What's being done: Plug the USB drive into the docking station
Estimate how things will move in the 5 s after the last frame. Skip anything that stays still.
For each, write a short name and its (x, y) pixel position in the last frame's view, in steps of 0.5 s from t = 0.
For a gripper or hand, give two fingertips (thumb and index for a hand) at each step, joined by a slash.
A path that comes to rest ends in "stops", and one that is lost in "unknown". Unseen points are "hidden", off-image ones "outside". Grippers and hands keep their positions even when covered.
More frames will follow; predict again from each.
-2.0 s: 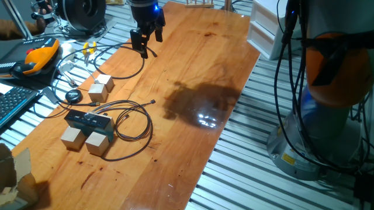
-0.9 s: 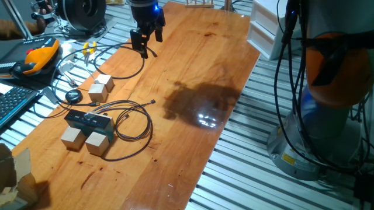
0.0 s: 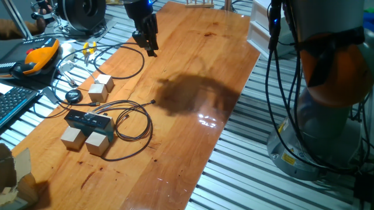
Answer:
hand on the left: (42, 12)/(48, 7) (42, 12)/(48, 7) (42, 12)/(48, 7) (41, 10)/(47, 5) (39, 5)/(45, 1) (34, 4)/(40, 1) (27, 7)/(32, 2) stops
gripper: (151, 55)/(155, 49) (153, 52)/(153, 52) (153, 52)/(153, 52) (153, 52)/(153, 52) (153, 52)/(153, 52) (153, 52)/(153, 52) (136, 57)/(136, 57) (120, 60)/(120, 60) (118, 60)/(118, 60) stops

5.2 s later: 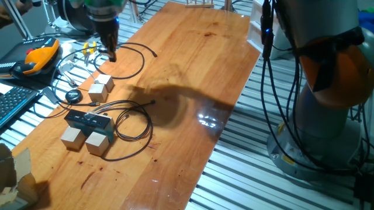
hand on the left: (25, 8)/(30, 3) (22, 8)/(27, 3) (23, 10)/(29, 4) (25, 12)/(31, 6) (25, 12)/(31, 6) (26, 11)/(31, 5) (26, 11)/(32, 6) (26, 14)/(32, 8) (26, 16)/(32, 10) stops
gripper: (112, 60)/(112, 60) (101, 63)/(101, 62) (100, 69)/(102, 64) (98, 71)/(101, 66) (95, 72)/(98, 67) (95, 73)/(97, 68) (94, 73)/(97, 68) (93, 74)/(96, 69) (94, 79)/(96, 74) stops

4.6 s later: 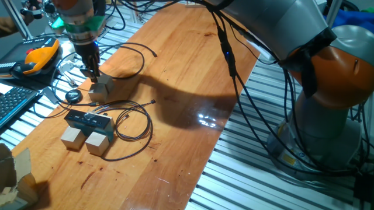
white USB cable: (75, 59) (75, 59) (75, 59) (75, 59) (74, 59) (74, 61) (75, 68) (78, 79) (78, 86) (77, 89) (77, 90)
hand on the left: (26, 16)/(32, 10) (27, 17)/(33, 11) (27, 17)/(33, 12) (27, 17)/(33, 12) (26, 16)/(32, 10) (24, 12)/(29, 7) (21, 9)/(26, 4) (17, 9)/(22, 4) (13, 9)/(19, 3) stops
gripper: (93, 81)/(95, 76) (93, 82)/(95, 77) (93, 82)/(95, 78) (94, 81)/(95, 80) (94, 81)/(94, 80) (91, 73)/(92, 72) (88, 68)/(89, 67) (83, 70)/(84, 69) (76, 72)/(77, 70) stops

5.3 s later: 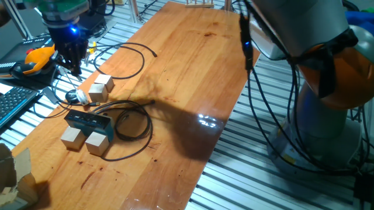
white USB cable: (78, 90) (79, 90) (80, 95) (80, 100) (79, 104) (78, 106) stops
hand on the left: (11, 8)/(16, 2) (9, 5)/(15, 1) (10, 7)/(15, 2) (10, 10)/(16, 5) (11, 13)/(16, 8) (13, 15)/(18, 10) (14, 16)/(19, 9) stops
gripper: (75, 73)/(77, 72) (75, 73)/(77, 72) (76, 80)/(78, 79) (77, 92)/(79, 91) (78, 103)/(80, 101) (84, 109)/(86, 108) (88, 113)/(90, 111) stops

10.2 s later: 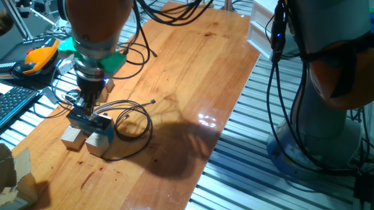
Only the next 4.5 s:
white USB cable: (77, 104) (76, 104) (74, 103) (68, 104) stops
gripper: (87, 113)/(88, 111) (84, 108)/(85, 107) (76, 100)/(78, 99) (77, 101)/(78, 100) (78, 102)/(79, 100) (78, 102)/(79, 100) (78, 102)/(79, 100) (78, 102)/(79, 100) (78, 104)/(81, 100) (77, 106)/(82, 99)

